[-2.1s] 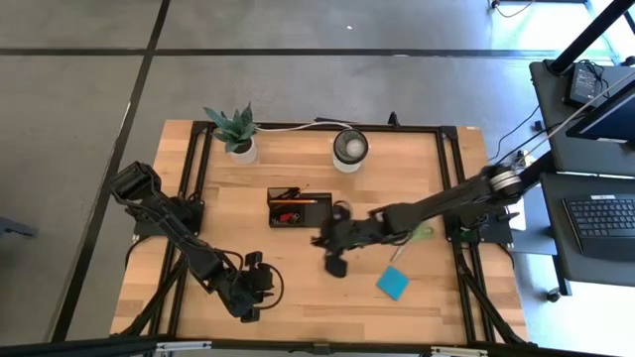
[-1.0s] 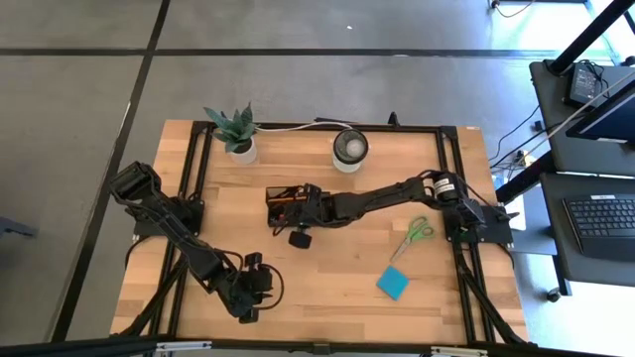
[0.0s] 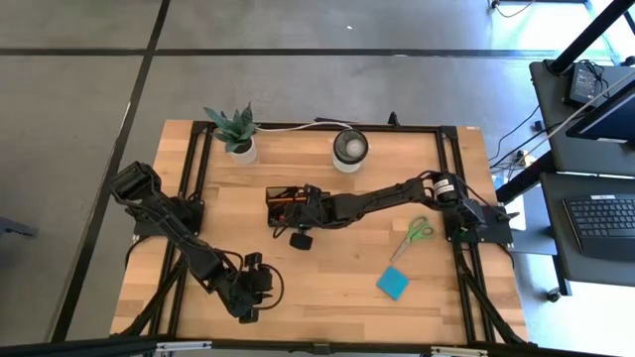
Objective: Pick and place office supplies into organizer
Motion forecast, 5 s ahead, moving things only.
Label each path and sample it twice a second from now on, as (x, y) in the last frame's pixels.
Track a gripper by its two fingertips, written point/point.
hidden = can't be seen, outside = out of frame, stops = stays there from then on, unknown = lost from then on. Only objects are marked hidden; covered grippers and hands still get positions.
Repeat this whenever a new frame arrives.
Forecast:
robot's left gripper: (271, 290)/(271, 296) (271, 290)/(271, 296) (272, 290)/(271, 296) (272, 290)/(271, 296) (272, 289)/(272, 296) (276, 264)/(277, 270) (274, 267)/(275, 273) (274, 268)/(275, 273) (276, 268)/(277, 274) (304, 274)/(303, 280) (350, 281)/(348, 287)
robot's right gripper: (295, 218)/(295, 217) (296, 220)/(296, 219) (297, 221)/(297, 220) (297, 220)/(297, 218) (296, 221)/(297, 218) (298, 222)/(299, 221) (330, 239)/(331, 234) (400, 261)/(403, 255) (421, 256)/(429, 243) (405, 283)/(412, 267) (400, 281)/(408, 265)

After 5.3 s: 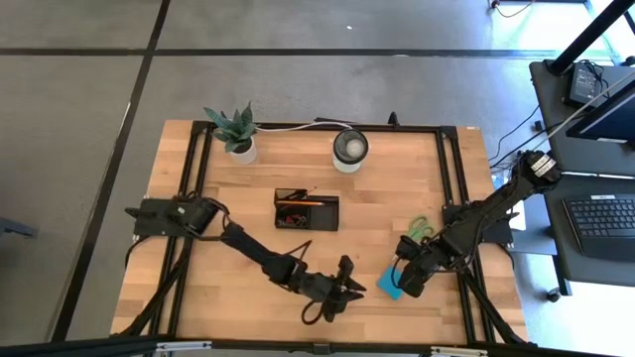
robot's left gripper: (365, 290)/(363, 295) (381, 286)/(380, 292) (380, 281)/(379, 287) (384, 280)/(383, 283) (382, 282)/(382, 283) (381, 282)/(381, 282) (381, 281)/(381, 281) (381, 280)/(381, 280) (381, 280)/(381, 280) (381, 280)/(381, 280) (367, 273)/(367, 274)
robot's right gripper: (403, 281)/(411, 267) (403, 280)/(411, 265) (401, 279)/(410, 265) (398, 275)/(407, 261) (397, 274)/(406, 261) (395, 281)/(401, 269) (394, 288)/(400, 276) (391, 286)/(397, 275) (393, 282)/(395, 278) stops

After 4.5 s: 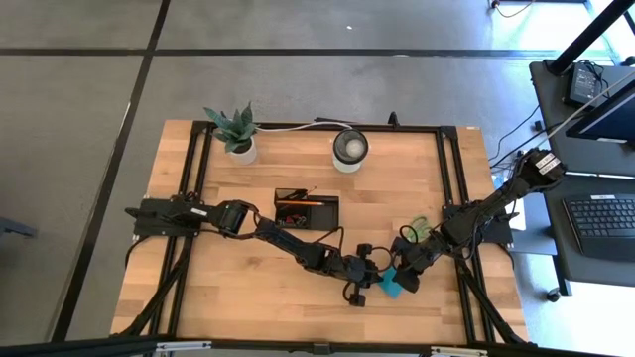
blue sticky note pad: (391, 281) (390, 283) (365, 247) (344, 224) (327, 212) (319, 208) (319, 209) (318, 211) stops
robot's left gripper: (381, 280)/(381, 280) (367, 273)/(367, 274) (335, 264)/(335, 265) (304, 258)/(304, 259) (297, 267)/(297, 268) (283, 289)/(283, 289) (279, 292)/(279, 293) stops
robot's right gripper: (393, 281)/(394, 279) (391, 282)/(392, 282) (367, 261)/(367, 261) (354, 216)/(354, 215) (326, 215)/(326, 215) (317, 211)/(317, 211) (314, 215)/(317, 215) (315, 213)/(319, 212) (322, 213)/(326, 211) stops

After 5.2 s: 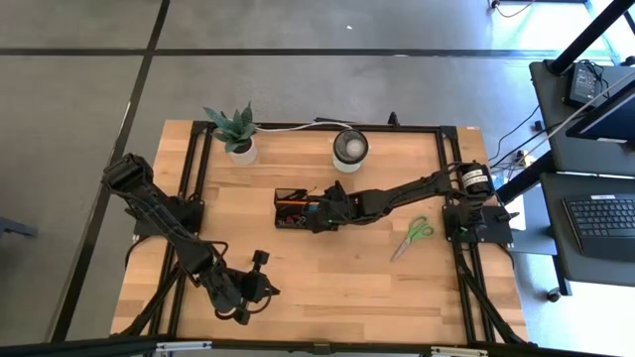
robot's left gripper: (279, 292)/(279, 293) (279, 292)/(279, 293) (278, 291)/(278, 291) (277, 290)/(277, 291) (281, 285)/(281, 285) (290, 270)/(290, 271) (296, 259)/(296, 261) stops
robot's right gripper: (321, 214)/(326, 212) (321, 214)/(331, 210) (341, 217)/(351, 210) (370, 245)/(375, 232) (408, 236)/(412, 223) (433, 230)/(432, 218) (432, 232)/(426, 221) (428, 231)/(421, 221) (422, 230)/(414, 221) (428, 228)/(420, 219) (430, 232)/(422, 224)

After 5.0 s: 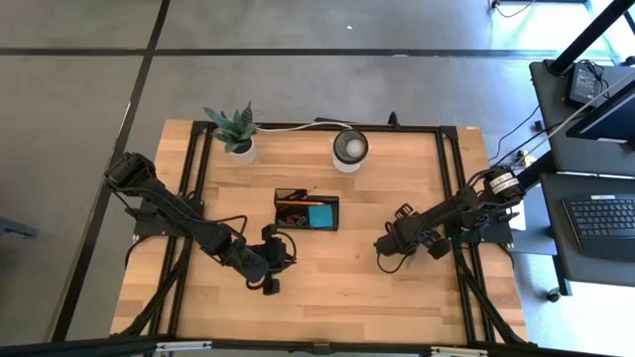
green-handled scissors: (414, 236) (414, 236) (412, 238) hidden hidden hidden (337, 274) (333, 276) hidden hidden (303, 284)
robot's left gripper: (296, 260)/(296, 262) (296, 260)/(296, 262) (296, 260)/(296, 262) (296, 259)/(296, 262) (305, 272)/(304, 274) (308, 273)/(308, 276) (323, 283)/(323, 285) (331, 280)/(331, 282) (322, 287)/(321, 287) (308, 293)/(308, 295) (300, 290)/(299, 292)
robot's right gripper: (430, 232)/(422, 224) (432, 230)/(424, 222) (423, 240)/(421, 235) (410, 249)/(409, 245) (394, 260)/(393, 256) (369, 268)/(369, 264) (365, 269)/(364, 264) (335, 282)/(335, 277) stops

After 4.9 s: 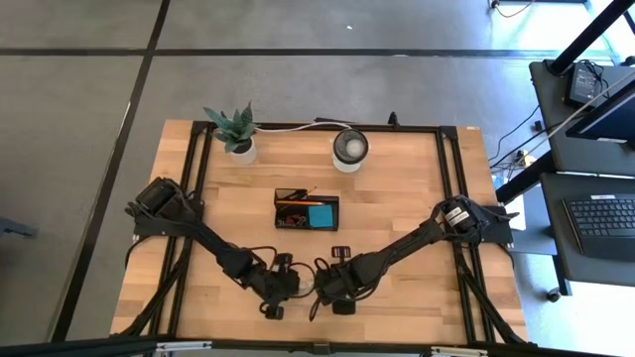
green-handled scissors: (304, 284) (302, 284) (302, 284) (304, 284) (307, 284) (310, 285) (312, 285) (313, 285) (313, 284) (311, 276) (305, 245)
robot's left gripper: (298, 291)/(298, 293) (298, 284)/(298, 286) (298, 284)/(298, 286) (297, 284)/(297, 286) (295, 282)/(295, 284) (299, 287)/(299, 289) (301, 293)/(301, 295) (301, 292)/(301, 294) (301, 292)/(301, 294) (293, 280)/(293, 283) (265, 264)/(265, 267)
robot's right gripper: (334, 284)/(334, 279) (335, 284)/(334, 279) (335, 283)/(334, 278) (333, 288)/(332, 277) (333, 291)/(332, 278) (333, 291)/(331, 277) (332, 291)/(330, 278) (331, 292)/(330, 279) (336, 289)/(335, 283) (337, 281)/(336, 275) (332, 249)/(330, 243)

